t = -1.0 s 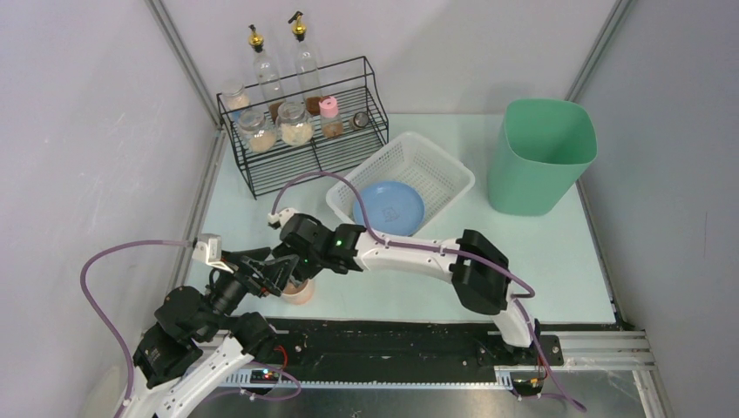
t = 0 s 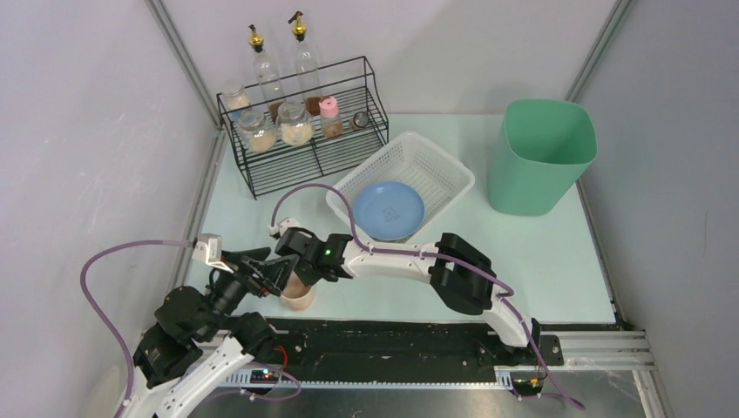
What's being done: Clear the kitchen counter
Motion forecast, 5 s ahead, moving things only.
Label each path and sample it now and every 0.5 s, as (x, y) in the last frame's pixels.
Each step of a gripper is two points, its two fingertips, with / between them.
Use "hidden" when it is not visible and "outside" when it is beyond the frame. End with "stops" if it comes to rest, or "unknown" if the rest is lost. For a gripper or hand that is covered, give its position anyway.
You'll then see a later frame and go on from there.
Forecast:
pink mug: (297, 292) (307, 283) (332, 241) (386, 192) (411, 175) (424, 168) (433, 173) (434, 183) (436, 185) (436, 185) hidden
robot's right gripper: (305, 276)/(307, 274) (316, 270)/(318, 268) (343, 229)/(345, 228) (405, 185)/(408, 185) (436, 166)/(438, 167) (439, 166)/(441, 167) (451, 173)/(454, 174) (451, 180)/(453, 180) (447, 180)/(456, 181) (439, 162)/(453, 164) (409, 172)/(432, 169)

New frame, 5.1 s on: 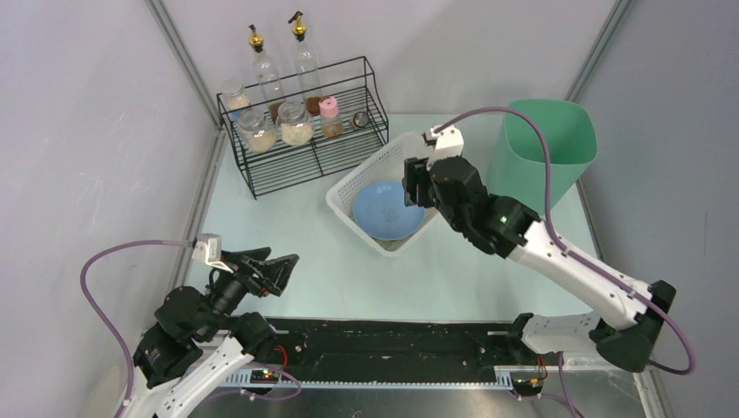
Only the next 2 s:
robot's right gripper: (405, 179)/(432, 174) (408, 226)/(445, 208) (452, 242)/(491, 229) (480, 249)/(516, 238) (504, 244)/(535, 235)

